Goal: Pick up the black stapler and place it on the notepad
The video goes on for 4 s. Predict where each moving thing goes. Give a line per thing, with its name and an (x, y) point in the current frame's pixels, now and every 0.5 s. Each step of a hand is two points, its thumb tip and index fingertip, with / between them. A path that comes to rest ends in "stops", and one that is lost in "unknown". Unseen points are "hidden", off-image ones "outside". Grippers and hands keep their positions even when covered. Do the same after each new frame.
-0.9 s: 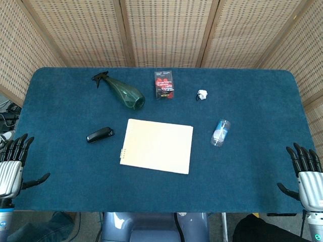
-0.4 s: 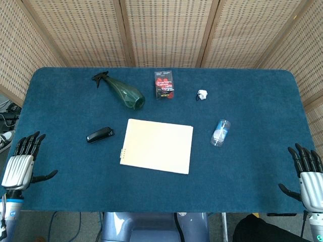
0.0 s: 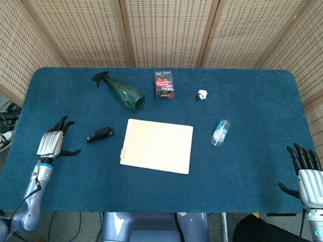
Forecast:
black stapler: (100, 135) (100, 135) (100, 134) (100, 132) (115, 129) (147, 142) (159, 148) (159, 154) (159, 151)
left robot hand: (80, 151)/(74, 123) (97, 144)/(94, 128) (101, 140)/(98, 128) (101, 137)/(98, 126) (114, 135)/(113, 123) (145, 146)/(146, 135) (158, 152)/(160, 141) (155, 159)/(167, 129) (124, 143)/(128, 107)
right robot hand: (279, 183)/(288, 147) (282, 181)/(291, 145) (282, 180)/(292, 145) (282, 180)/(292, 145) (283, 180)/(295, 144) (289, 180)/(301, 144) (294, 179)/(308, 144) (293, 179)/(307, 144) (287, 181)/(300, 145)

